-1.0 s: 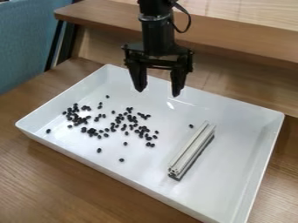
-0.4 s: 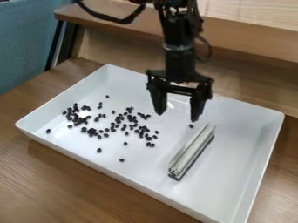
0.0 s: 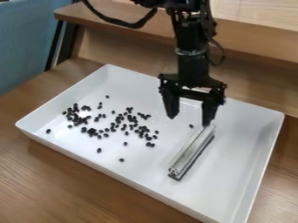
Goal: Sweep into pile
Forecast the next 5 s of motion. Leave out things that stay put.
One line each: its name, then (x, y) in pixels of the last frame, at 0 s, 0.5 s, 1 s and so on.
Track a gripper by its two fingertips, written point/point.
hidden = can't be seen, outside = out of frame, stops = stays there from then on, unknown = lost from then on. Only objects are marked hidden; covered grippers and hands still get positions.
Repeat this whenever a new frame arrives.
silver aluminum bar: (192, 149) (192, 149) (192, 149) (192, 149) (191, 149) (176, 144) (161, 136) (146, 129) (122, 123) (102, 120) (97, 116)
black beans: (110, 123) (110, 123) (110, 123) (110, 123) (110, 123) (110, 123) (109, 122) (105, 121) (93, 120) (83, 118) (80, 117)
black robot gripper: (172, 119)/(206, 127) (176, 130)/(209, 139) (175, 145)/(207, 156) (180, 150)/(202, 158) (183, 153)/(198, 160) (168, 147)/(184, 154) (154, 139)/(169, 146) (139, 132)/(154, 138) (115, 126)/(130, 132) (95, 122)/(110, 128) (90, 117)/(105, 123)

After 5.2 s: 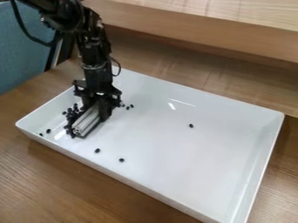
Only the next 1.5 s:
black robot gripper: (88, 115)/(103, 122) (81, 115)/(105, 122) (82, 107)/(110, 113) (85, 91)/(111, 94)

